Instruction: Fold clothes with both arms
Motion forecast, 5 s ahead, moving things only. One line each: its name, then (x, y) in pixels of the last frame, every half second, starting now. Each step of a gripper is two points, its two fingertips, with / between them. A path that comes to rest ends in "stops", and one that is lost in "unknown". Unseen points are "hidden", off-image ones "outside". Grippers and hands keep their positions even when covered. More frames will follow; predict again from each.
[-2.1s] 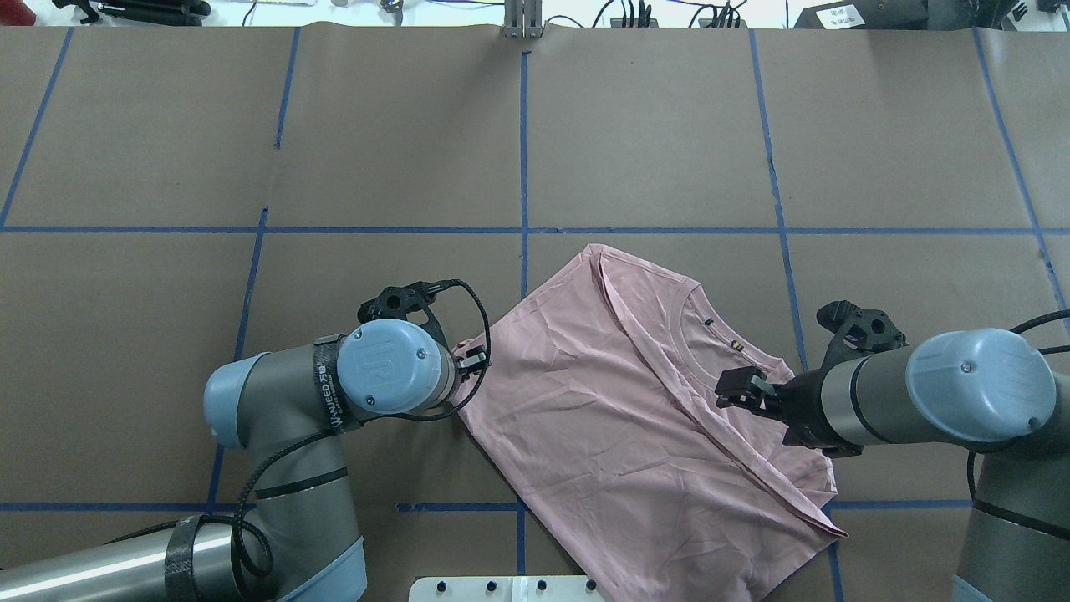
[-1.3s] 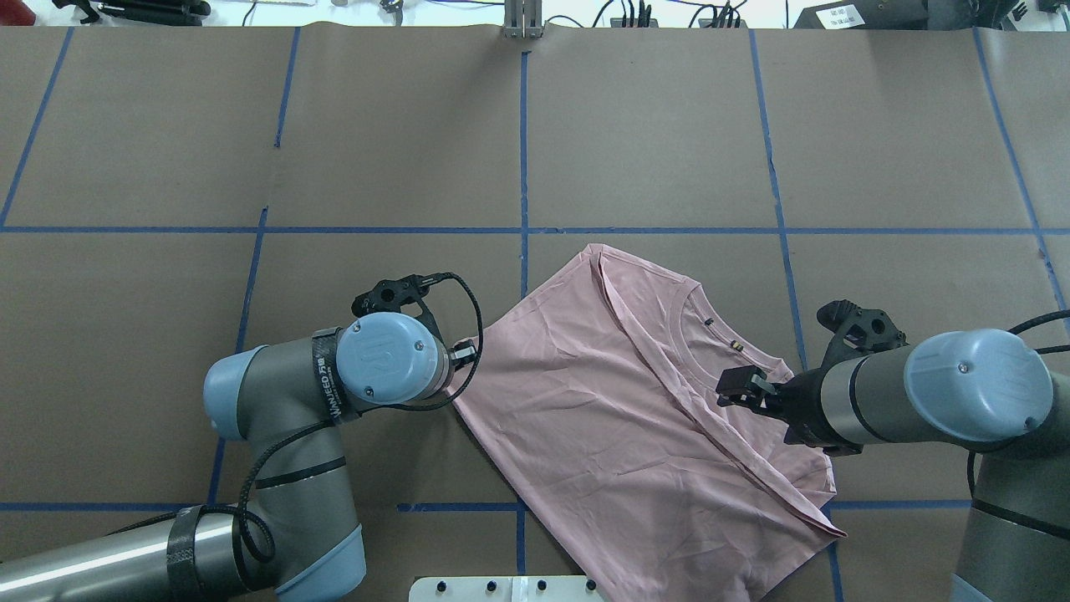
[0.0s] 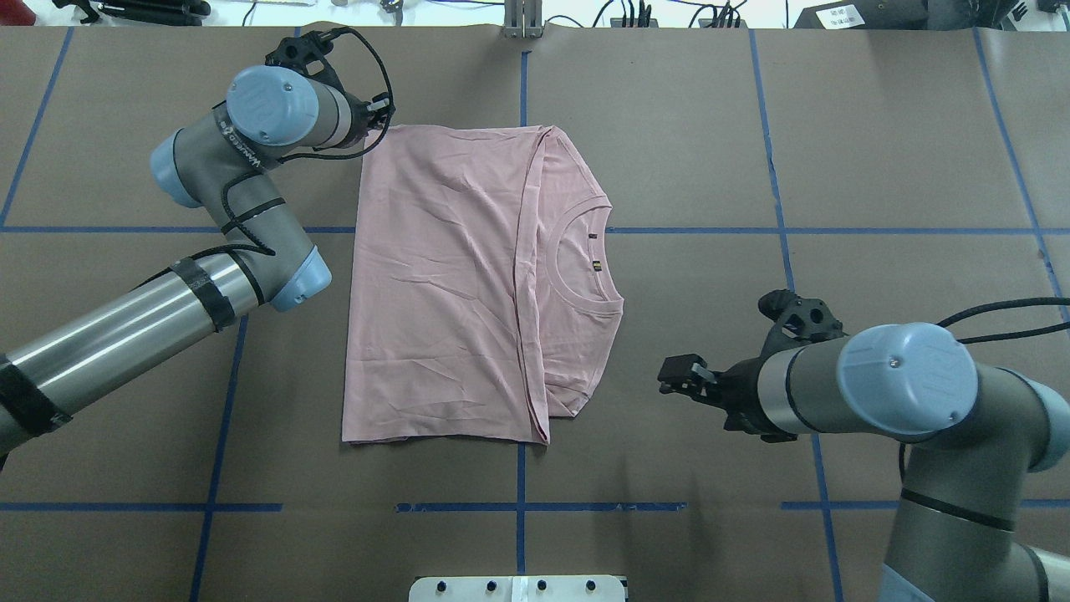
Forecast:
robot's left gripper: (371, 133)/(381, 128) (389, 169)/(412, 157) (394, 181)/(419, 167) (394, 183)/(419, 169) (394, 182)/(419, 169) (395, 181)/(420, 168) (396, 182)/(420, 168) (402, 223)/(427, 208) (389, 340)/(417, 323) (361, 405)/(409, 368) (330, 439)/(386, 403)
robot's right gripper: (662, 388)/(720, 420) (563, 411)/(616, 442) (533, 410)/(579, 440) (521, 404)/(563, 434) (526, 398)/(560, 423) (532, 395)/(560, 416) (542, 404)/(544, 406) (537, 402)/(538, 403) stops

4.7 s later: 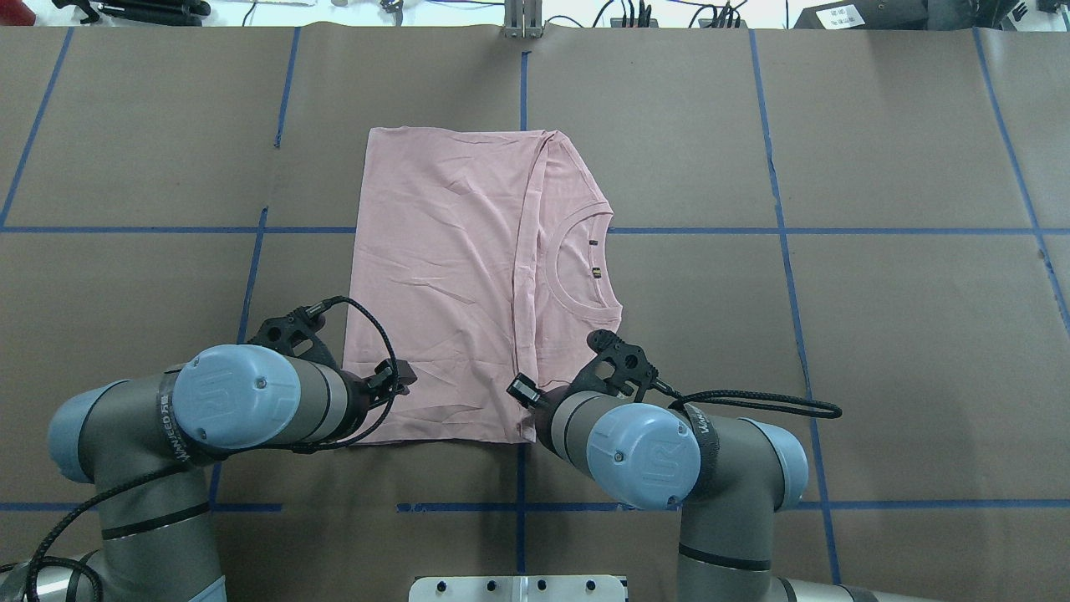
pink T-shirt: (473, 286) (473, 286) (473, 286) (473, 286) (473, 286) (486, 311) (497, 302) (500, 265) (503, 249) (506, 232) (507, 229)
robot's left gripper: (348, 426)/(404, 388) (325, 442)/(380, 408) (336, 444)/(373, 421) (338, 453)/(371, 434) (359, 444)/(360, 443) (366, 447)/(367, 446) (391, 374)/(392, 373) (390, 233)/(391, 233) (382, 200)/(384, 198) (336, 137)/(355, 126) (305, 150)/(355, 130)
robot's right gripper: (534, 404)/(535, 405) (534, 403)/(535, 404) (535, 403)/(536, 405) (534, 403)/(536, 404) (535, 402)/(537, 403) (553, 422)/(555, 423) (573, 376)/(575, 377) (545, 232)/(546, 234) (543, 171)/(544, 172) (557, 98)/(580, 124) (598, 64)/(642, 102)

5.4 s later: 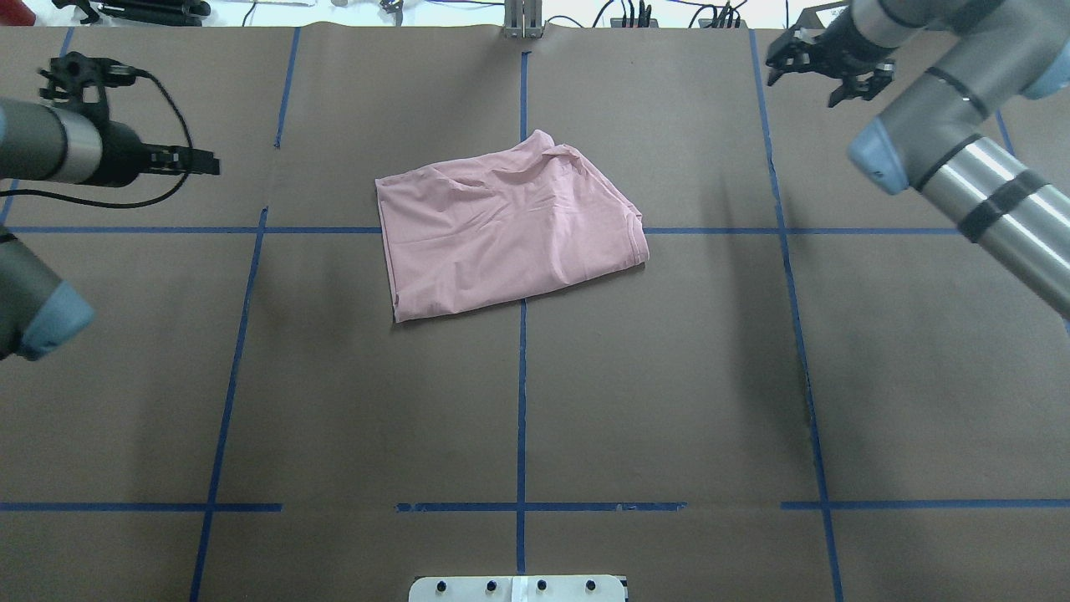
robot's left gripper: (158, 166)/(215, 168) outside outside outside outside outside outside outside outside outside outside
robot's right gripper: (776, 84)/(832, 102) (988, 123)/(1053, 119) outside outside outside outside outside outside outside outside outside

